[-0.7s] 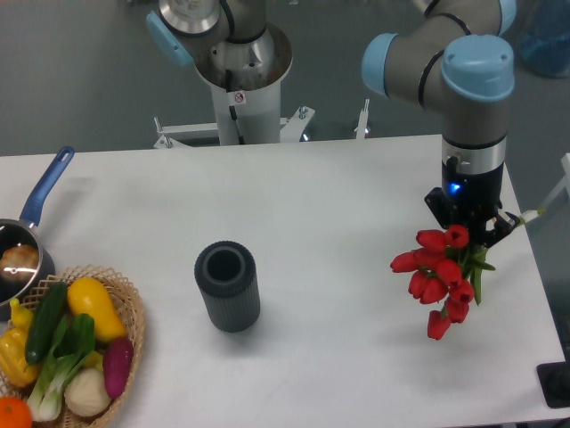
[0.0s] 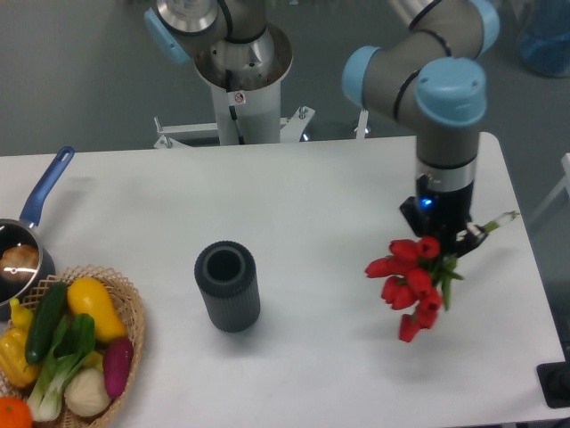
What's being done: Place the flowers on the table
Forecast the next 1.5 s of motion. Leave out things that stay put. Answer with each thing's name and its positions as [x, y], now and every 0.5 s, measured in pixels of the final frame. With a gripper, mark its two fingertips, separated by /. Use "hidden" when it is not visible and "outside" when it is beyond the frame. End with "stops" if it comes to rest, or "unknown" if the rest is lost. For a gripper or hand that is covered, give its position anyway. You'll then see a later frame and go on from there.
red tulip bouquet: [422, 275] [364, 289] [333, 294] [319, 271]
gripper: [451, 259]/[442, 255] [383, 276]/[373, 269] [367, 283]/[344, 266] [381, 284]/[340, 257]

